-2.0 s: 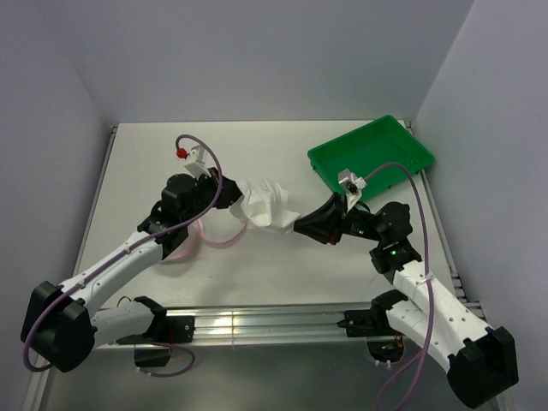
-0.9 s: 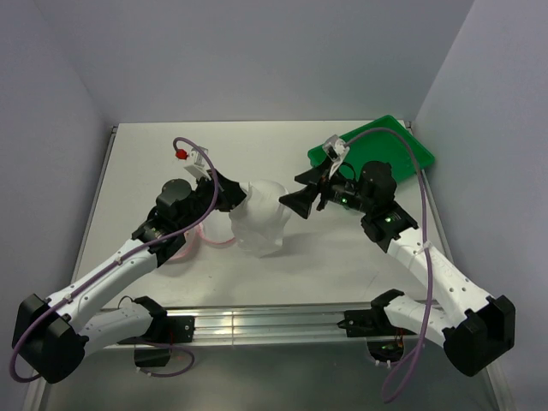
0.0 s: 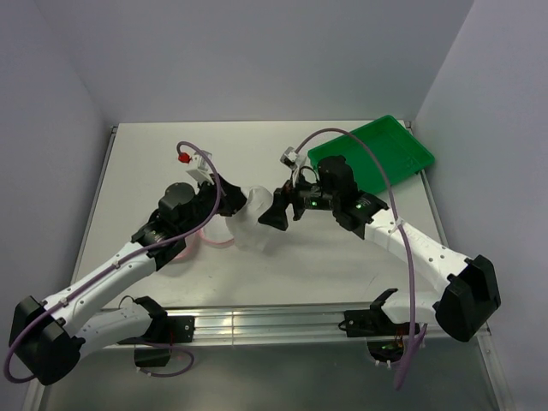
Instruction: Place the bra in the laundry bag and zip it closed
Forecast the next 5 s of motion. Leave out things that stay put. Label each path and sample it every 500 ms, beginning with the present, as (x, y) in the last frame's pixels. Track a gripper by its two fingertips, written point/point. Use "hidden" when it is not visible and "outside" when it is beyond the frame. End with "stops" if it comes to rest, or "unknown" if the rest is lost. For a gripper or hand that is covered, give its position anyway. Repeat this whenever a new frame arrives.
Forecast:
white bra: (251, 218) (248, 218) (250, 219) (248, 214) (240, 198) (251, 203) (252, 200) (245, 197) (232, 209) (217, 228) (202, 232)
pink-trimmed mesh laundry bag: (195, 229) (195, 229) (195, 229) (195, 229) (195, 229) (196, 229) (201, 227) (212, 226) stops
peach garment: (172, 235) (172, 235) (172, 235) (172, 235) (172, 235) (174, 234) (183, 233) (203, 230) (201, 233) (194, 233) (184, 224)
robot's left gripper: (253, 191)/(253, 191) (252, 190)/(252, 190) (251, 197)/(251, 197) (199, 200)/(219, 195) (148, 226)/(168, 214) (143, 221)/(157, 214) (173, 213)/(173, 213) (194, 210)/(194, 210) (193, 214)/(193, 214) (188, 214)/(188, 214) (193, 211)/(193, 211)
robot's right gripper: (258, 219)/(272, 201) (257, 228)/(273, 207) (260, 222)/(268, 211) (262, 216)/(263, 215) (256, 201)/(257, 200) (265, 208)/(266, 207) (265, 205)/(266, 204) (257, 198)/(258, 198) (237, 211)/(238, 210) (220, 232)/(221, 231) (194, 232)/(195, 232)

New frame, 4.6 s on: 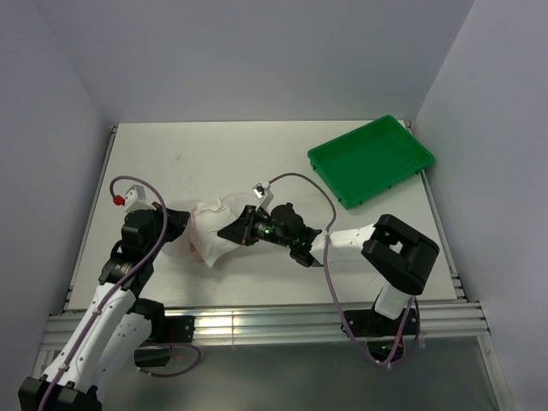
white bra: (215, 230) (201, 231) (199, 223) (206, 215) (208, 216) (211, 217) (214, 217) (213, 218) (215, 218) (228, 220) (236, 231)
pink-trimmed mesh laundry bag: (208, 227) (209, 227) (214, 230) (223, 225) (225, 222) (232, 220) (236, 220) (237, 220) (238, 219) (248, 217) (256, 223)
peach garment: (193, 233) (184, 224) hidden hidden hidden hidden hidden hidden hidden (236, 211) (245, 222)
robot's left gripper: (187, 213)/(187, 213) (194, 211)/(194, 211) (198, 217)/(198, 217) (202, 221)/(202, 221) (204, 220)/(204, 220) (204, 214)/(204, 214) (203, 212)/(203, 212) (202, 212)/(202, 212) (202, 211)/(202, 211) (193, 194)/(193, 194) (201, 213)/(201, 213)
robot's right gripper: (218, 233)/(219, 233) (191, 234)/(192, 234) (195, 228)/(197, 229) (205, 214)/(206, 215) (205, 216)/(222, 220) (216, 225)/(239, 223) (260, 232)/(278, 231) (278, 246)/(293, 247) (276, 244)/(276, 244) (292, 219)/(292, 219) (307, 214)/(307, 214)

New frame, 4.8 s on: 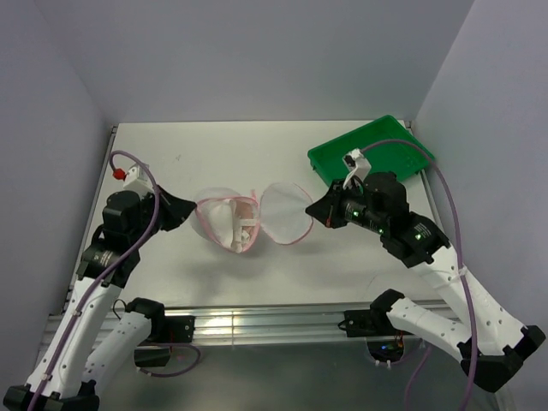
white bra: (231, 224) (246, 246) (249, 236) (260, 227) hidden hidden hidden hidden hidden hidden hidden
pink-trimmed mesh laundry bag: (251, 217) (266, 235) (265, 235) (266, 221) (253, 228) (249, 230) (247, 231) (246, 231) (242, 228) (234, 227) (233, 227)
peach garment: (241, 216) (255, 235) (257, 232) (266, 220) hidden hidden hidden hidden hidden hidden hidden
robot's left gripper: (195, 204)/(195, 204) (208, 230)/(208, 230) (213, 229)/(213, 229) (226, 221)/(226, 221) (228, 213)/(228, 213) (223, 221)/(223, 221) (217, 217)/(217, 217) (217, 213)/(217, 213) (221, 199)/(221, 199) (211, 186)/(226, 181) (193, 222)/(207, 216)
robot's right gripper: (307, 209)/(307, 209) (318, 219)/(318, 219) (317, 219)/(317, 219) (307, 199)/(307, 199) (229, 217)/(234, 214) (266, 217)/(284, 212) (272, 206)/(287, 208) (266, 205)/(274, 206) (265, 212)/(272, 214) (261, 221)/(269, 223) (256, 223)/(272, 222)

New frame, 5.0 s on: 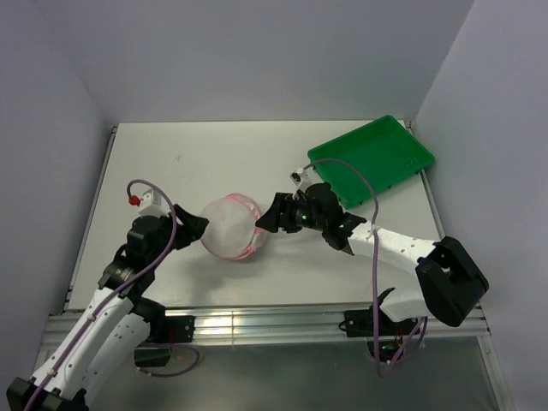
pink-trimmed mesh laundry bag: (233, 227) (235, 227) (242, 225) (250, 216) stops
robot's left gripper: (193, 226)/(206, 220) (205, 233)/(208, 232) (213, 222)/(214, 222) (211, 199)/(224, 194) (230, 239)/(237, 237) (254, 254)/(262, 250) (256, 247)/(263, 243) (255, 245)/(261, 242) (257, 242)/(261, 240) (259, 243)/(259, 243) (253, 243)/(253, 243)
robot's right gripper: (256, 223)/(271, 223) (251, 226)/(265, 225) (258, 228)/(264, 229) (264, 220)/(265, 221) (265, 217)/(266, 217) stops

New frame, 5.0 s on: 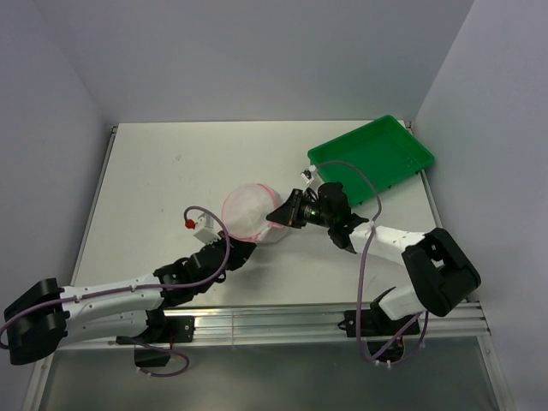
pink-trimmed mesh laundry bag: (253, 214) (249, 206) (249, 205) (249, 206) (249, 206) (249, 206) (249, 206) (250, 206) (250, 205) (235, 203) (240, 203)
robot's left gripper: (254, 243)/(254, 243) (232, 247)/(232, 247) (245, 241)/(253, 238) (246, 230)/(252, 227) (247, 233)/(253, 230) (248, 232)/(254, 228) (249, 231)/(254, 228) (252, 230)/(252, 229) (241, 227)/(241, 227) (231, 229)/(231, 229) (253, 226)/(253, 226)
robot's right gripper: (268, 216)/(269, 217) (261, 204)/(262, 204) (263, 209)/(264, 209) (263, 209)/(264, 209) (263, 209)/(264, 209) (263, 209)/(264, 209) (263, 209)/(264, 209) (264, 210)/(264, 210) (265, 208)/(265, 208) (250, 190)/(263, 191) (270, 218)/(283, 219)

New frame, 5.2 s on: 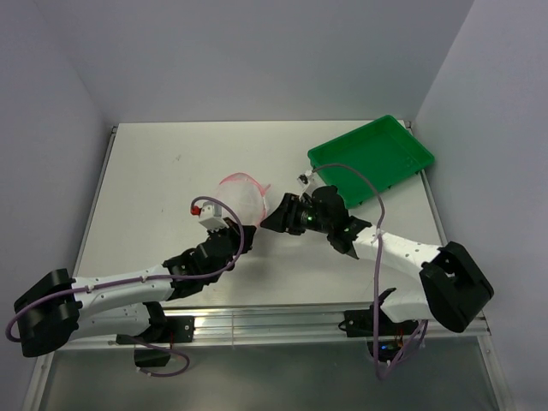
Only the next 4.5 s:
pink-trimmed mesh laundry bag: (241, 203) (240, 204) (236, 210) (231, 217) (233, 217) (235, 218) (234, 218) (229, 222) stops
robot's left gripper: (254, 226)/(254, 226) (253, 226)/(253, 226) (223, 228)/(223, 228) (233, 231)/(233, 231) (246, 233)/(246, 233) (244, 232)/(244, 232) (243, 233)/(243, 233) (217, 236)/(217, 236) (232, 236)/(232, 236) (241, 236)/(241, 236)
robot's right gripper: (261, 223)/(271, 225) (258, 219)/(258, 219) (264, 198)/(264, 198) (261, 209)/(274, 212) (253, 223)/(259, 226) (255, 222)/(262, 226) (255, 225)/(256, 226) (256, 203)/(256, 203) (255, 222)/(267, 225) (242, 227)/(248, 230)

